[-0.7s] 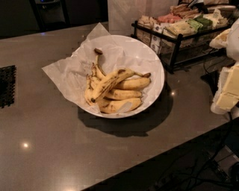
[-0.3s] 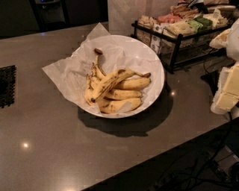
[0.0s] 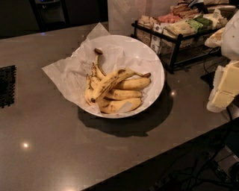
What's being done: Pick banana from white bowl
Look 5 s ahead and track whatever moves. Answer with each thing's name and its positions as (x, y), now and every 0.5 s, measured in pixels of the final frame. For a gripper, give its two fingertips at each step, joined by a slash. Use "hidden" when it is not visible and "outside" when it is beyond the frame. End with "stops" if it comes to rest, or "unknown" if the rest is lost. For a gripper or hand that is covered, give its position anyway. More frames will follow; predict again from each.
robot gripper: (214, 110)/(206, 44) (191, 107)/(177, 50) (169, 107)/(149, 57) (150, 107)/(125, 61) (137, 101)/(112, 60) (139, 98)/(118, 60) (137, 96)/(117, 60) (132, 97)/(111, 61) (126, 98)/(106, 66) (123, 99)/(105, 72) (121, 96)/(108, 73)

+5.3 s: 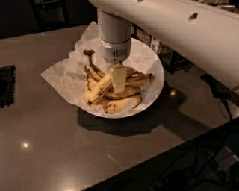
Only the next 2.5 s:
spotted yellow banana: (112, 80) (116, 76) (127, 76) (156, 94) (174, 103) (166, 100)
robot gripper: (119, 93)/(110, 74) (120, 85)/(114, 69) (130, 85)/(125, 69) (158, 105)/(153, 80) (175, 116)/(172, 90) (165, 113)/(162, 87)

